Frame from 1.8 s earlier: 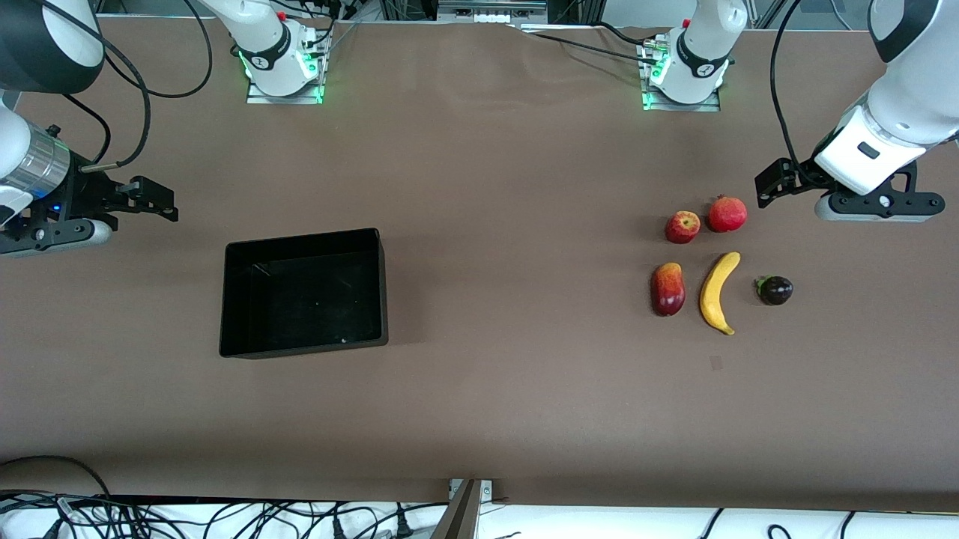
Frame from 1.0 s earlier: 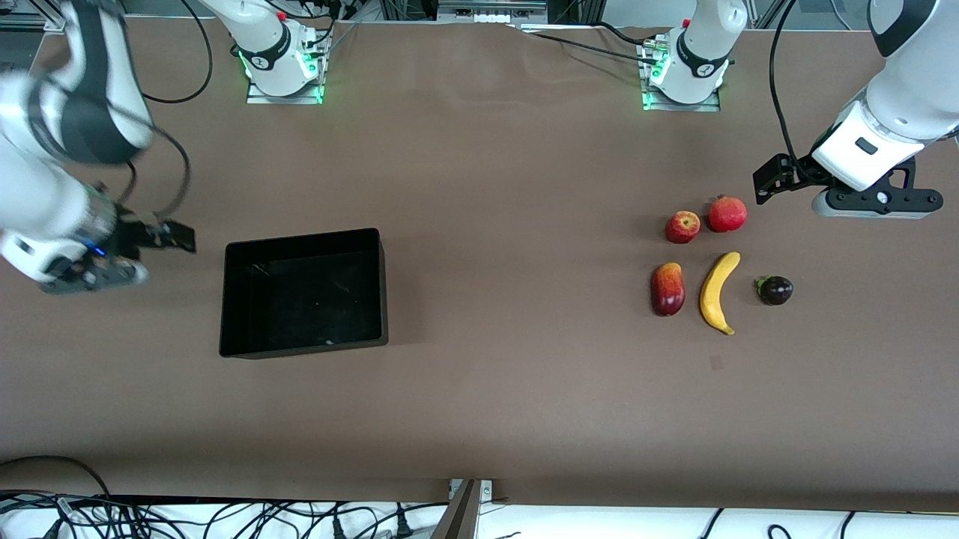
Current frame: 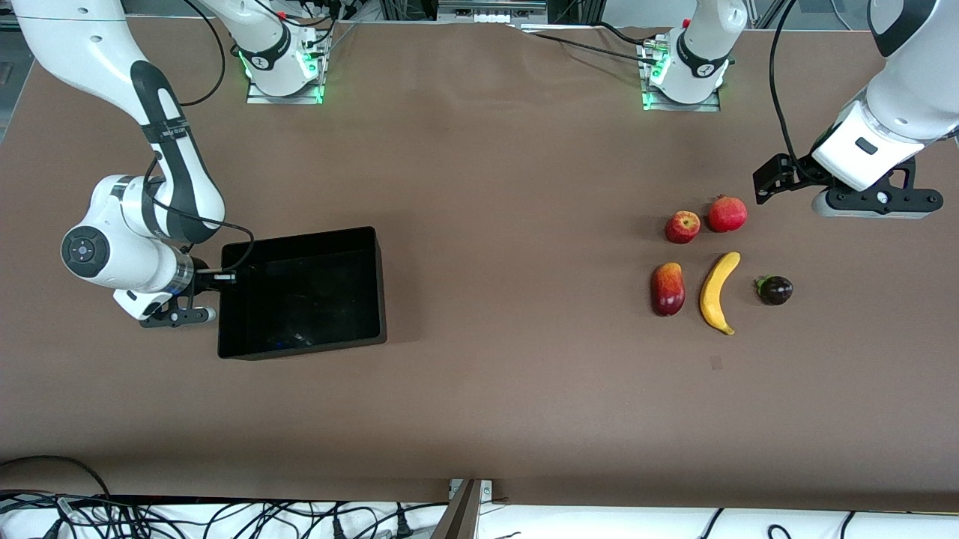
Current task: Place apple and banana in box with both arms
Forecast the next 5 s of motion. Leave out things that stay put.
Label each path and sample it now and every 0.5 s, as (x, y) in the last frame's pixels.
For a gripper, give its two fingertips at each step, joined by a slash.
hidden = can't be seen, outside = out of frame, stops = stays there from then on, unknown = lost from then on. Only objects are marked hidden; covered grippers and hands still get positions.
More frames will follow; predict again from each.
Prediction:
black box: (303, 292) (371, 292) (453, 288) (559, 276) (568, 279) stops
small red apple: (683, 226) (683, 226) (683, 226) (683, 226) (683, 226) (683, 226) (683, 226) hidden hidden hidden (619, 246)
robot's left gripper: (760, 199)/(818, 201) (760, 199)/(819, 200) (760, 199)/(819, 200) (758, 201)/(815, 202) (746, 173)/(800, 175) (703, 210)/(748, 216) (679, 222)/(720, 231) (666, 227)/(703, 237) (670, 227)/(696, 234) (663, 229)/(694, 238) (606, 249)/(633, 258)
robot's right gripper: (221, 287)/(234, 286) (247, 302)/(250, 302) (382, 269)/(385, 269) (487, 256)/(489, 256) (487, 262)/(498, 262) (398, 267)/(444, 270) (195, 202)/(248, 200) (163, 180)/(215, 178) (157, 189)/(211, 188) (162, 207)/(218, 206) (162, 217)/(218, 216)

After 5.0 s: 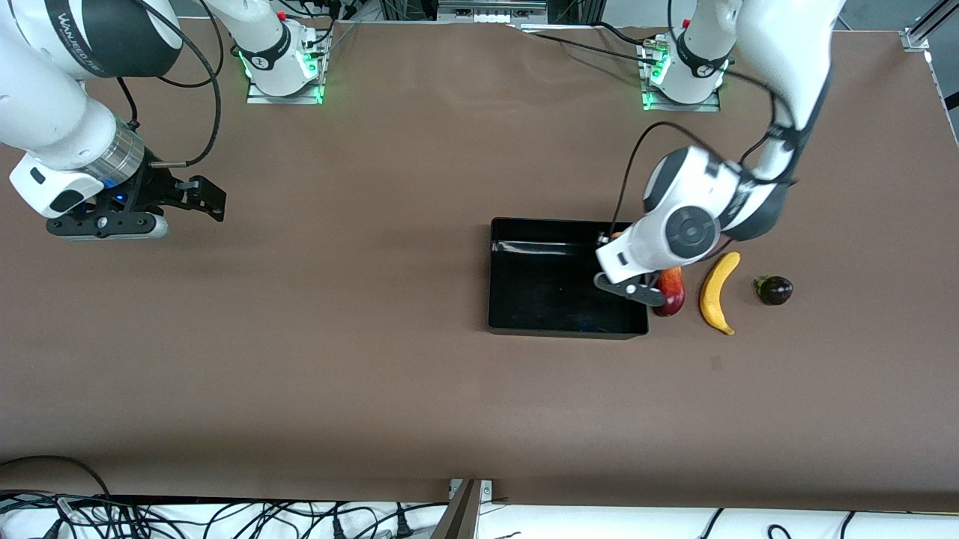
small red apple: (619, 246) hidden hidden (601, 253) (601, 253) (601, 253) (601, 253) (601, 253) (601, 253) (601, 253) hidden
yellow banana: (718, 292) (718, 292) (718, 292) (718, 292) (718, 292) (719, 294) (707, 294) (633, 284) (538, 271) hidden (524, 280)
robot's left gripper: (604, 249)/(631, 258) (584, 252)/(610, 261) (600, 251)/(641, 264) (697, 273)/(739, 294) (697, 287)/(732, 306) (700, 286)/(719, 297) (712, 284)/(726, 292) (623, 261)/(637, 271) (512, 262)/(527, 267) (512, 273)/(526, 276) (528, 276)/(568, 285)
robot's right gripper: (162, 217)/(218, 216) (163, 219)/(218, 218) (163, 219)/(218, 218) (163, 219)/(218, 218) (163, 219)/(218, 218) (163, 219)/(218, 218) (164, 219)/(219, 218) (164, 214)/(220, 212) (161, 208)/(217, 206) (177, 204)/(233, 198) (209, 203)/(262, 193)

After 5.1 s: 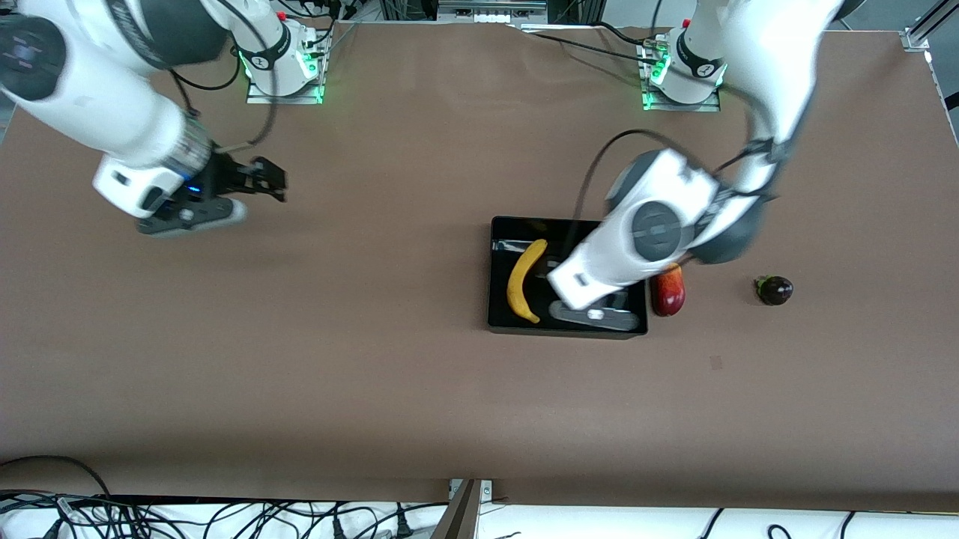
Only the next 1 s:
robot's left gripper: (548, 277)/(592, 285) (657, 272)/(709, 271) (728, 246)/(788, 241)
robot's right gripper: (226, 207)/(278, 197) (330, 222)/(379, 213) (224, 209)/(278, 197)

